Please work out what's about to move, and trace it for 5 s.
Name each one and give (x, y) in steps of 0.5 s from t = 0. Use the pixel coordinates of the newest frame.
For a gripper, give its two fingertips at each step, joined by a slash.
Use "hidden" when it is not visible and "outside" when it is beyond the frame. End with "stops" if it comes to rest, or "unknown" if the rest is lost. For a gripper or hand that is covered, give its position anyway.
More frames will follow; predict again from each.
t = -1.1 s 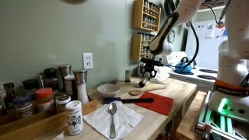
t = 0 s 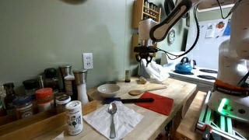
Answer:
spice jar with tan contents and black cap: (142, 80) (142, 80) (141, 80) (141, 80) (141, 80) (140, 80) (139, 80) (140, 78) stops
gripper: (147, 66)/(141, 66) (147, 67)/(137, 66) (147, 71)/(138, 71) (145, 74)/(136, 75) (143, 78)/(137, 79) (142, 79)/(137, 80) (141, 80)/(136, 79) (142, 79)/(137, 77) (144, 78)/(139, 75) stops

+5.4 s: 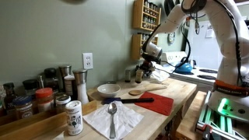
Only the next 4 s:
gripper: (143, 78)/(137, 76) (141, 81)/(136, 79) (141, 82)/(136, 80) (142, 82)/(135, 80) (144, 80)/(134, 78) (144, 73)/(134, 70) (148, 68)/(138, 64) (150, 60)/(141, 57) (149, 53)/(141, 51)

